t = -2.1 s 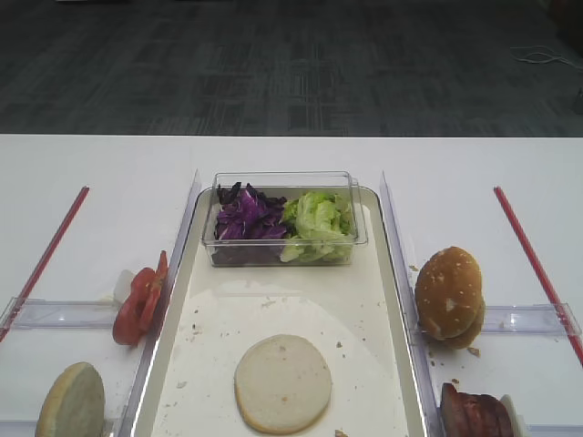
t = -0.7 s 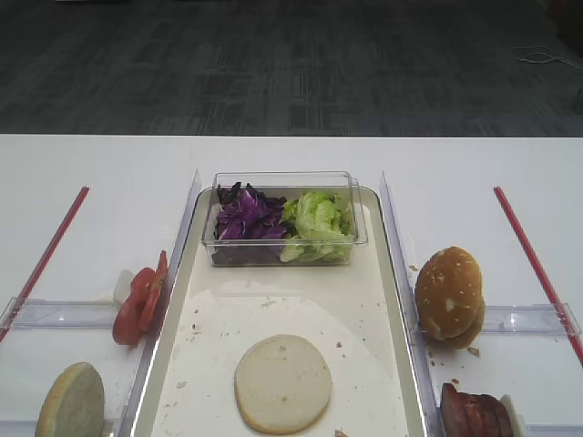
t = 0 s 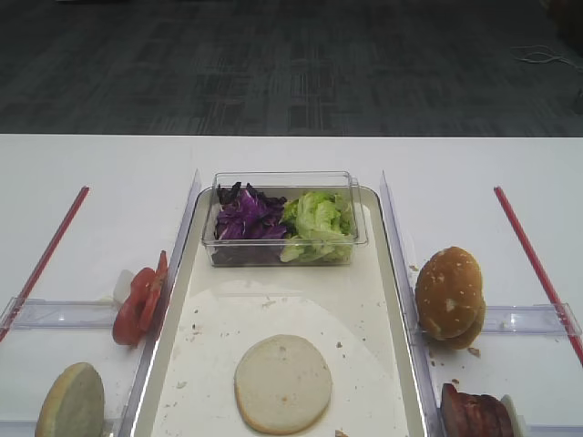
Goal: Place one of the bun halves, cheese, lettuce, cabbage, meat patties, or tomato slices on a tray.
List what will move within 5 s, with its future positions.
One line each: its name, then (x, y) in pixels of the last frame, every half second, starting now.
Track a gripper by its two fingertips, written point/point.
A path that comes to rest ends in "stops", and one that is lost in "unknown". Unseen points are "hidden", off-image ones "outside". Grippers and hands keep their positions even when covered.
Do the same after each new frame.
robot's right gripper: outside outside outside outside (571, 199)/outside (528, 168)/(571, 168) (506, 158)/(544, 158) (465, 160)/(500, 158) (397, 173)/(431, 169) (331, 165)/(365, 163) (287, 185)/(318, 183)

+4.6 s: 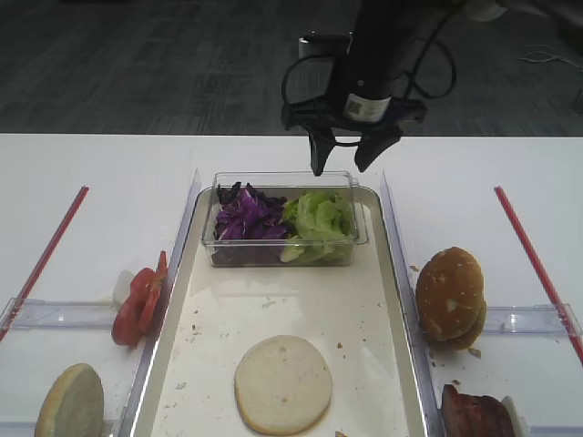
green lettuce leaf: (317, 218) (317, 218) (317, 218) (317, 218) (316, 220) (314, 221) (312, 215) (308, 201) (307, 196) (324, 240) (342, 283)
robot's right gripper: (319, 169)/(354, 167) (289, 189)/(318, 187) (294, 205)/(321, 204) (297, 213)/(325, 211) (301, 216)/(321, 215) (310, 216)/(313, 215) (306, 205)/(309, 205) (303, 179)/(306, 179) (298, 174)/(301, 174) (315, 200)/(318, 199) (322, 261)/(325, 260)

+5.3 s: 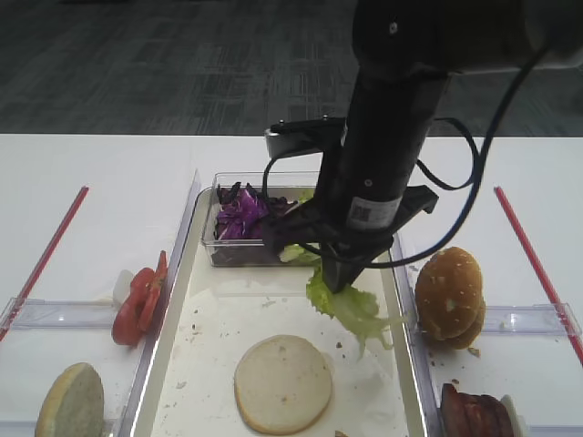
green lettuce leaf: (350, 308) (353, 345) (332, 357) (315, 368) (298, 379) (293, 387) (288, 389) (283, 386) (282, 381) (281, 378) (280, 376)
robot's right gripper: (329, 287)/(332, 286) (331, 323)/(333, 322) (308, 333)/(311, 332) (268, 366)/(270, 364) (267, 365)/(269, 363) (266, 375)/(268, 372) (263, 374)/(266, 371) (254, 374)/(272, 357) (260, 373)/(293, 341) (249, 347)/(286, 317) (227, 312)/(267, 284)

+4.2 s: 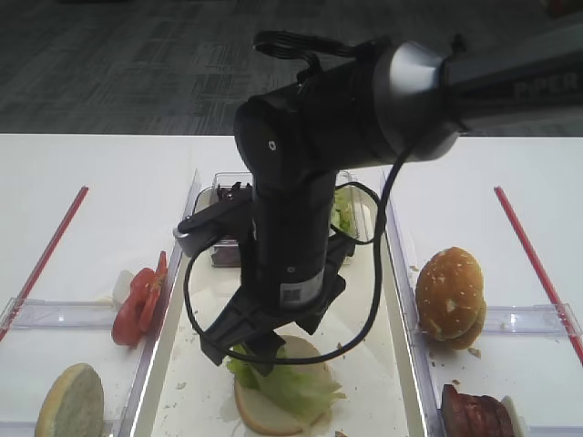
robot's right gripper: (260, 368)/(295, 337) (243, 331)/(281, 302) (223, 313)/(264, 285) (269, 267)/(309, 250) (356, 213)/(394, 206) (454, 184)/(493, 182) (525, 175)/(567, 177) (526, 175)/(568, 177) (545, 200)/outside outside outside

